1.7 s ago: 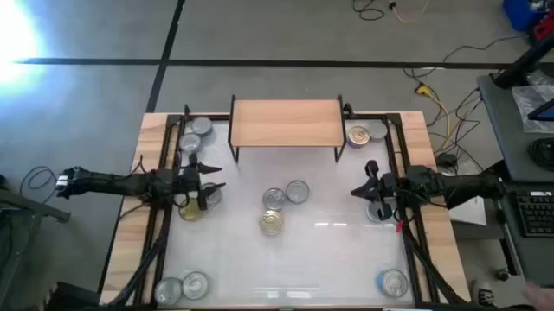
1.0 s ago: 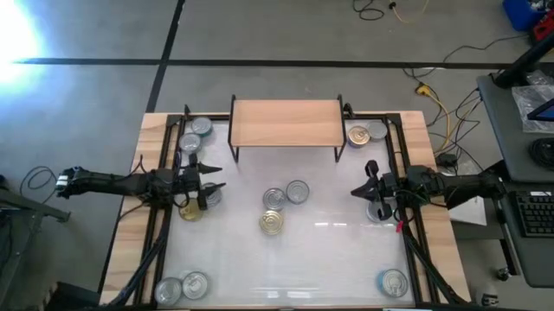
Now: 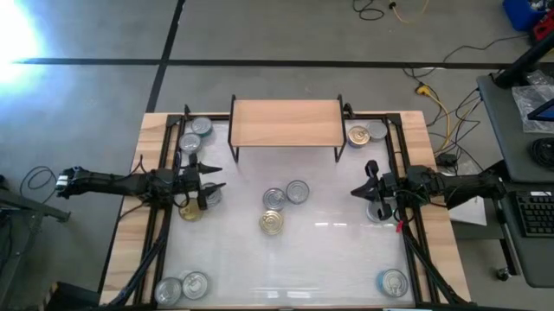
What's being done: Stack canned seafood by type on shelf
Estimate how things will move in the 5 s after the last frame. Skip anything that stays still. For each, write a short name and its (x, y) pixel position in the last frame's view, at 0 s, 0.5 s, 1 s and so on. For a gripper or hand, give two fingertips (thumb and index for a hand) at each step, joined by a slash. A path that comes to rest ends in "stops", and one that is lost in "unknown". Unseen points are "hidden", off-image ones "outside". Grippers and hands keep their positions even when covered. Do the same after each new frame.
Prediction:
silver can: (297, 192) (297, 192) (297, 192) (297, 192) (297, 192) (297, 192) (297, 200) (298, 207) stops
robot's left gripper: (223, 170)/(226, 183) (223, 170)/(226, 183) (223, 170)/(226, 183) (223, 170)/(226, 183) (223, 170)/(226, 183) (223, 170)/(226, 183) (223, 170)/(226, 183) (223, 169)/(226, 183) (218, 156)/(218, 166) (252, 175)/(254, 185) (286, 200)/(290, 214)
robot's right gripper: (349, 197)/(349, 196) (351, 194)/(351, 194) (357, 221)/(357, 221) (343, 217)/(342, 216) (324, 224)/(321, 208) (299, 205)/(301, 184) (296, 203)/(299, 184) (307, 221)/(306, 200) (316, 216)/(316, 195) (317, 220)/(317, 199) (317, 222)/(318, 201)

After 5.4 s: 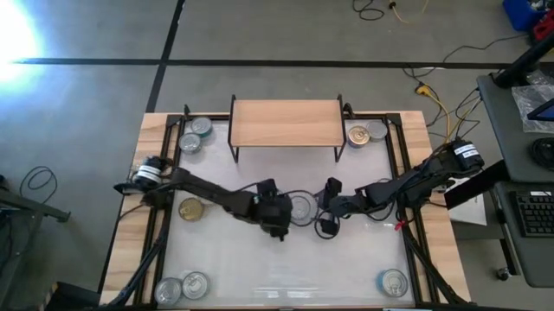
silver can: (299, 208) (301, 208) (307, 209) (309, 210) (311, 212) (312, 210) (308, 185) (296, 142) (288, 129) stops
robot's left gripper: (283, 195)/(287, 209) (285, 193)/(288, 206) (289, 186)/(292, 199) (293, 193)/(297, 206) (296, 193)/(300, 206) (291, 194)/(295, 207) (276, 214)/(280, 228) (277, 217)/(280, 232) (280, 211)/(283, 226) (282, 207)/(286, 222) (278, 193)/(285, 207)
robot's right gripper: (311, 218)/(314, 196) (311, 217)/(314, 197) (318, 223)/(318, 202) (310, 222)/(312, 201) (305, 224)/(306, 203) (308, 222)/(309, 204) (311, 198)/(314, 178) (290, 150)/(296, 130) (286, 142)/(293, 124) (286, 142)/(294, 123) (291, 146)/(298, 125)

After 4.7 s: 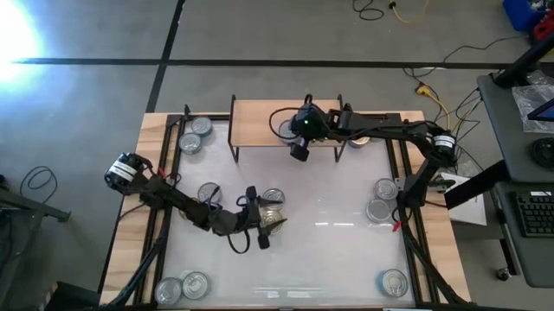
robot's left gripper: (283, 204)/(287, 219) (276, 177)/(284, 191) (280, 127)/(287, 139) (288, 121)/(295, 133) (279, 114)/(286, 127) (258, 110)/(268, 119) (263, 111)/(273, 120) (257, 119)/(264, 131) (216, 187)/(223, 200) (196, 186)/(204, 191) (201, 199)/(207, 204)
robot's right gripper: (289, 145)/(297, 125) (290, 143)/(296, 123) (289, 143)/(296, 122) (289, 143)/(295, 123) (296, 139)/(303, 118) (307, 151)/(314, 129) (308, 156)/(314, 134) (306, 162)/(311, 139) (301, 200)/(302, 175) (302, 207)/(304, 183) (303, 207)/(305, 183)

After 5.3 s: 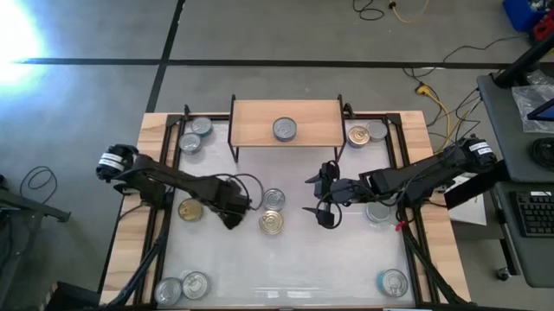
silver can: hidden hidden hidden (265, 220) (275, 223) (276, 223) (276, 223) (276, 223) (278, 223) (281, 223) (284, 224)
gold can: (271, 223) (271, 223) (271, 223) (288, 223) (299, 224) (300, 224) (303, 220) (302, 206) (301, 196) stops
robot's left gripper: (221, 203)/(227, 209) (222, 192)/(225, 200) (217, 192)/(221, 200) (253, 222)/(254, 229) (260, 218)/(261, 225) (251, 217)/(253, 223) (251, 224)/(254, 231) (254, 226)/(256, 233) (255, 224)/(257, 231) (266, 219)/(268, 225) (270, 218)/(273, 225)
robot's right gripper: (303, 207)/(305, 183) (303, 207)/(305, 183) (304, 208)/(306, 185) (304, 209)/(306, 185) (304, 235)/(303, 211) (309, 238)/(307, 215) (308, 234)/(306, 211) (301, 222)/(301, 199) (302, 228)/(300, 205) (288, 237)/(289, 215) (291, 241)/(292, 219)

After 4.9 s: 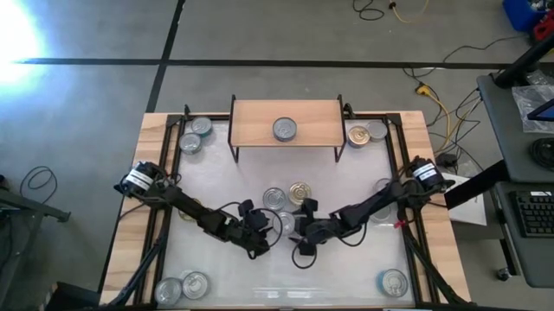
silver can: (284, 224) (284, 224) (285, 224) (285, 225) (284, 224) (282, 224) (283, 223) (284, 223) (293, 198) (306, 154) (312, 130)
robot's left gripper: (270, 218)/(273, 225) (270, 219)/(273, 226) (270, 219)/(273, 226) (270, 218)/(273, 225) (270, 218)/(273, 224) (274, 217)/(276, 224) (277, 217)/(279, 223) (278, 215)/(280, 222) (263, 210)/(267, 217) (258, 208)/(261, 215) (259, 208)/(262, 215)
robot's right gripper: (289, 241)/(290, 218) (292, 241)/(292, 219) (293, 241)/(292, 218) (294, 235)/(293, 213) (291, 235)/(290, 212) (285, 235)/(285, 213) (286, 236)/(286, 214) (287, 235)/(286, 215) (296, 219)/(296, 197) (304, 156)/(311, 137) (309, 141)/(318, 121)

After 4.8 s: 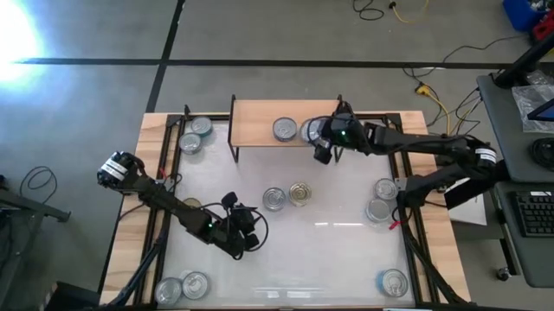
silver can: (312, 131) (312, 129) (309, 125) (307, 118) (306, 114) (305, 114) (297, 111) (290, 109) stops
human hand: outside outside outside (351, 309)/(363, 295) (361, 309)/(373, 299) (368, 309)/(383, 294) (358, 308)/(373, 284) (352, 307)/(366, 284) (353, 308)/(368, 287) outside outside
robot's left gripper: (258, 208)/(261, 215) (275, 203)/(277, 211) (286, 152)/(289, 159) (283, 138)/(286, 145) (276, 128)/(278, 135) (268, 126)/(271, 133) (266, 132)/(268, 138) (273, 130)/(276, 136) (271, 128)/(274, 134) (266, 152)/(266, 160) (264, 183)/(264, 191)
robot's right gripper: (309, 141)/(318, 123) (310, 139)/(318, 119) (312, 137)/(319, 116) (307, 128)/(314, 107) (301, 119)/(308, 98) (320, 116)/(327, 95) (308, 111)/(315, 91) (300, 110)/(308, 90) (305, 108)/(314, 88) (304, 138)/(309, 117) (309, 197)/(308, 175)

